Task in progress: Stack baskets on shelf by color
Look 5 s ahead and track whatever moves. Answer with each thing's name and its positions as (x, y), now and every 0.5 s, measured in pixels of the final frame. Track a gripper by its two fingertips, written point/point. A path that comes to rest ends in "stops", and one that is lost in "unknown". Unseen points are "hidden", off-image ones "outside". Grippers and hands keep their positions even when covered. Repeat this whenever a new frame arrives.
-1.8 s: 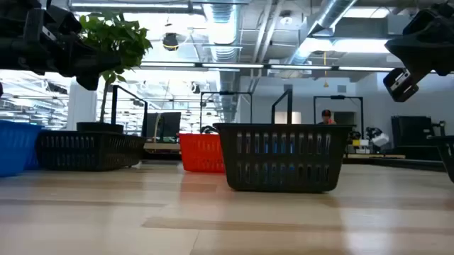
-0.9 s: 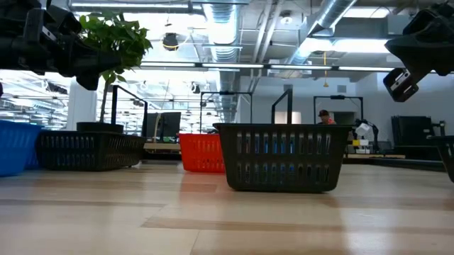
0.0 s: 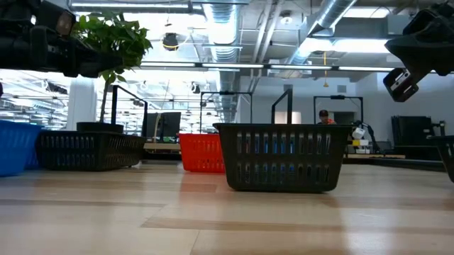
red plastic basket: (214, 153) (214, 153) (214, 153) (214, 153) (214, 153) (214, 153) (214, 153) (213, 153) (206, 152) stops
robot's left gripper: (121, 66)/(121, 66) (121, 66)/(121, 66) (123, 64)/(123, 64) (119, 30)/(117, 21) outside (101, 67)/(107, 40) (86, 88)/(98, 71) (89, 84)/(99, 65) (89, 80)/(97, 60) (87, 71)/(95, 48) (86, 52)/(90, 26)
robot's right gripper: (387, 47)/(383, 51) (377, 44)/(374, 48) (367, 52)/(365, 56) (366, 4)/(362, 13) outside (289, 55)/(303, 63) (301, 102)/(317, 104) (308, 136)/(327, 136) (301, 144)/(319, 147) (286, 121)/(303, 128) (290, 145)/(305, 148)

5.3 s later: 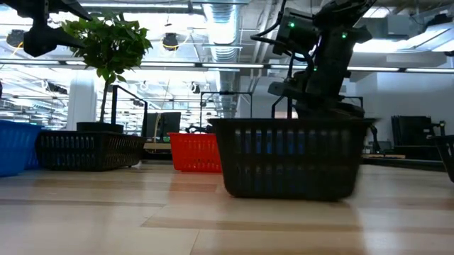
blue plastic basket: (281, 152) (284, 145) (241, 75) (183, 78) (160, 107) (159, 123) (158, 130) stops
robot's left gripper: (86, 51)/(90, 26) (85, 52)/(90, 27) (86, 52)/(90, 28) (87, 53)/(92, 30) (87, 53)/(93, 31) (88, 54)/(94, 31) (88, 54)/(94, 31) (87, 54)/(93, 31) (80, 61)/(86, 39) stops
robot's right gripper: (301, 147)/(303, 148) (303, 134)/(303, 134) (260, 55)/(260, 55) (195, 64)/(195, 64) (180, 101)/(181, 102) (180, 113)/(181, 113) (178, 110)/(186, 117) (194, 76)/(203, 82) (244, 70)/(256, 74) (232, 119)/(253, 123) (232, 142)/(252, 147)

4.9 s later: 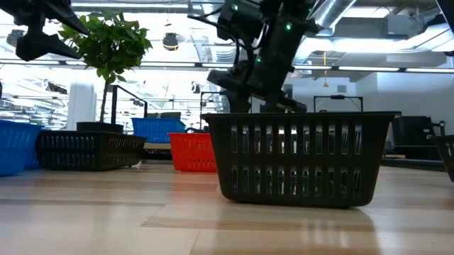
red plastic basket: (204, 152) (219, 152) (216, 152) (215, 114) (211, 106) (211, 132) (213, 132) stops
robot's right gripper: (230, 139)/(251, 144) (238, 144)/(248, 146) (242, 143)/(244, 144) (234, 99)/(235, 99) (229, 99)/(230, 100) (227, 121)/(229, 122) (228, 122)/(232, 125) (229, 99)/(238, 105) (275, 52)/(285, 62) (372, 66)/(379, 71) outside/(446, 60)

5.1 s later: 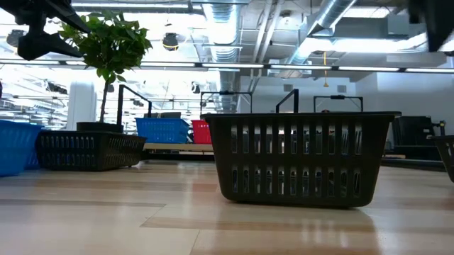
red plastic basket: hidden hidden hidden hidden hidden hidden hidden (423, 116) (348, 107) (274, 98) (228, 97)
robot's right gripper: (439, 32)/(433, 52) (404, 34)/(397, 64) outside outside outside outside outside (444, 66)/(442, 68) (273, 43)/(273, 43) (232, 66)/(233, 66) (226, 84)/(226, 84)

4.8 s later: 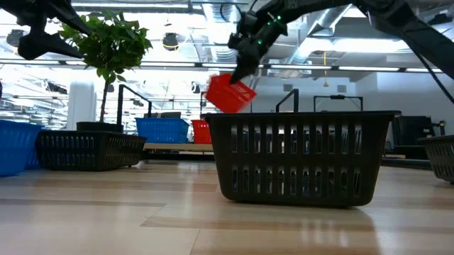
red plastic basket: (229, 93) (226, 103) (223, 113) (221, 120) (221, 120) (221, 121) (218, 125) (218, 128) stops
robot's right gripper: (229, 82)/(230, 82) (224, 84)/(224, 84) (221, 91)/(221, 92) (217, 89)/(218, 90) (216, 98)/(216, 98) (215, 108)/(216, 108) (218, 122)/(218, 122) (229, 94)/(229, 94) (252, 112)/(252, 112) (242, 130)/(242, 130) (240, 115)/(241, 115)

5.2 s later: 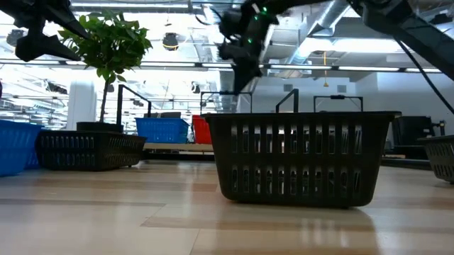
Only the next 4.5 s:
black plastic basket: (445, 159) (445, 159) (445, 159) (445, 159) (445, 159) (445, 159) (445, 159) (442, 159) (432, 159) (422, 159)
robot's right gripper: (234, 96)/(234, 96) (211, 118)/(211, 118) (198, 117)/(198, 117) (218, 94)/(219, 94) (310, 37)/(309, 43) outside outside outside outside (438, 151)/(436, 151)

